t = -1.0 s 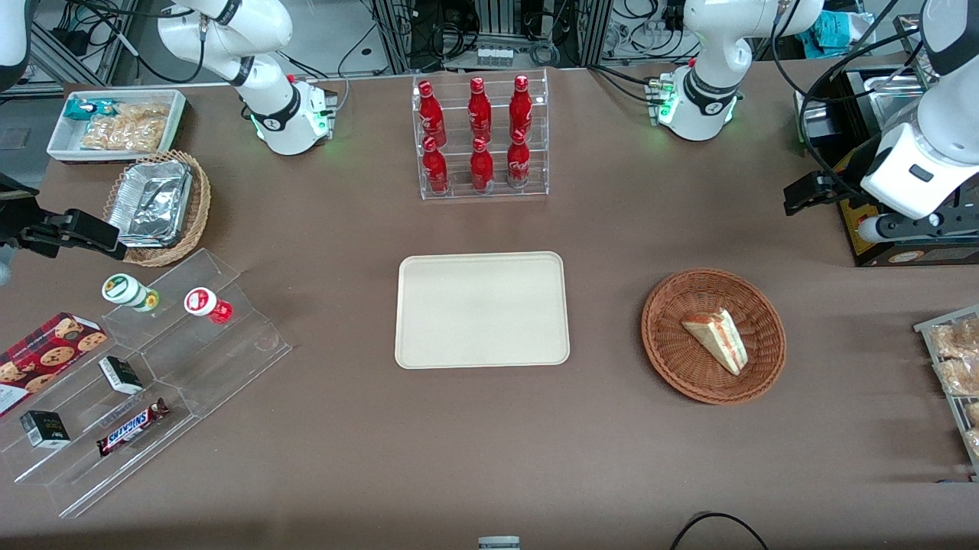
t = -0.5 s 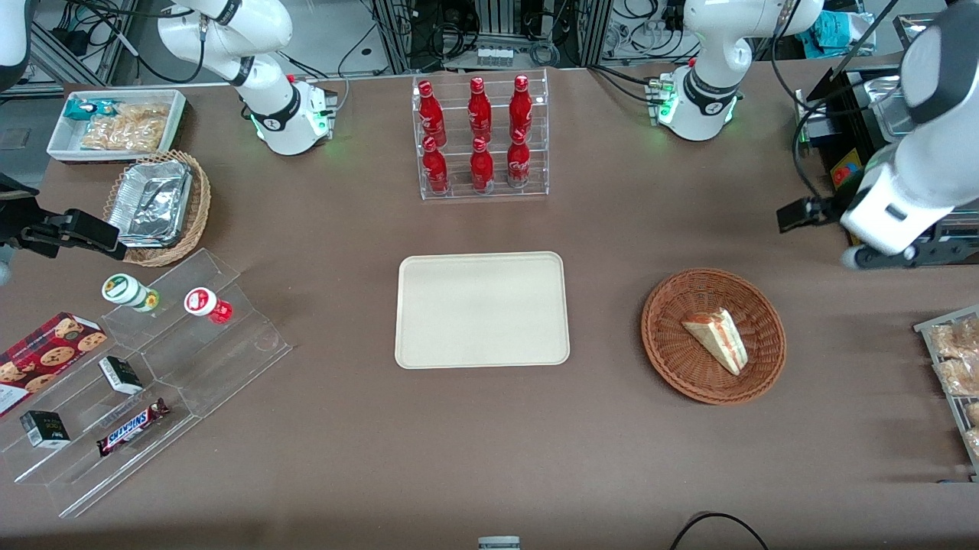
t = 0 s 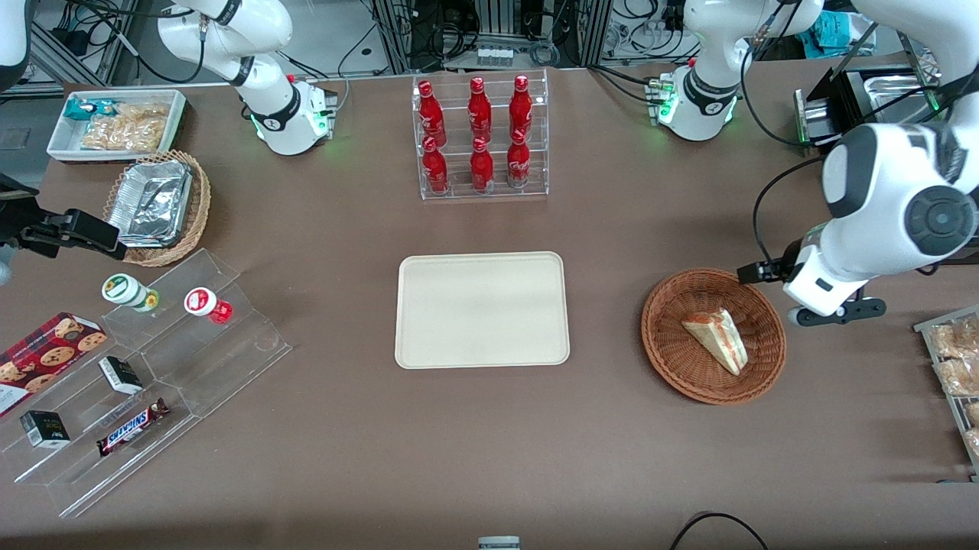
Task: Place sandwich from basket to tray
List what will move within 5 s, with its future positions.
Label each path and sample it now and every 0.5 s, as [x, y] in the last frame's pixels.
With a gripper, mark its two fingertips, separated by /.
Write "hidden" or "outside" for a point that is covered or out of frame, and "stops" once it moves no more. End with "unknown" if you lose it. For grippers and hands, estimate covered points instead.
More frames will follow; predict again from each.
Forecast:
triangular sandwich: [717, 339] [717, 339] [717, 339] [701, 338] [682, 337] [643, 333] [554, 323] [501, 316] [494, 312] [488, 309] [485, 307]
right gripper: [789, 310]/[817, 307] [774, 332]/[795, 316] [751, 344]/[770, 326] [720, 344]/[738, 328] [688, 343]/[706, 329] [639, 339]/[656, 328] [546, 327]/[566, 322] [489, 319]/[512, 316] [482, 314]/[506, 311] [474, 309]/[501, 306] [516, 305]/[544, 302]

